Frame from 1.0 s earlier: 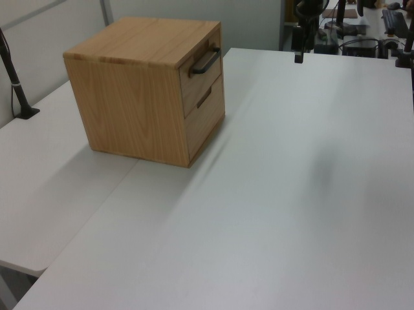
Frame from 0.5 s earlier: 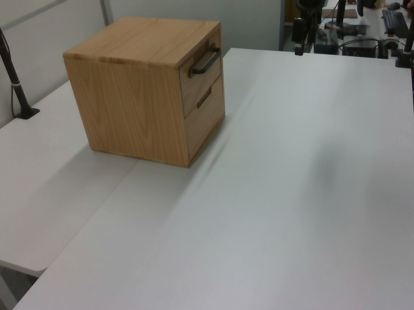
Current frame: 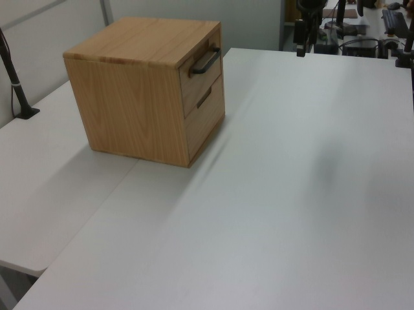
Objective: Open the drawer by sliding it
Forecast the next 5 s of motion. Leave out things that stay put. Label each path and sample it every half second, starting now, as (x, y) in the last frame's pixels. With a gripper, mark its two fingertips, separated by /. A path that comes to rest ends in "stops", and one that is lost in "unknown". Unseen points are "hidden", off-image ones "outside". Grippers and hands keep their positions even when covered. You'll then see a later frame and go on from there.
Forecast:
gripper: (311, 45)/(301, 57) (311, 45)/(301, 57) (300, 49)/(286, 57) (277, 51)/(252, 48) (247, 53)/(225, 38) (226, 64)/(209, 50) (217, 64)/(209, 58) (215, 61)/(211, 59) (215, 66)/(209, 61) (212, 67)/(208, 63) (227, 68)/(222, 65)

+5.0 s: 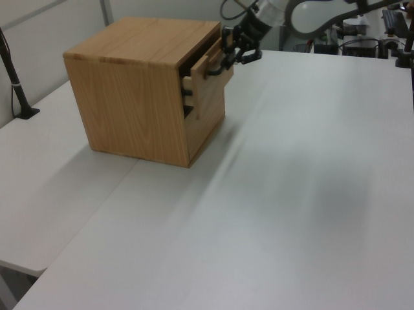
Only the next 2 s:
wooden drawer with black handle: (206, 75) (220, 77) (234, 79) stops
gripper: (226, 68)/(222, 65) (254, 71)/(249, 68) (283, 74)/(278, 71) (295, 78)/(279, 72) (321, 65)/(295, 64)

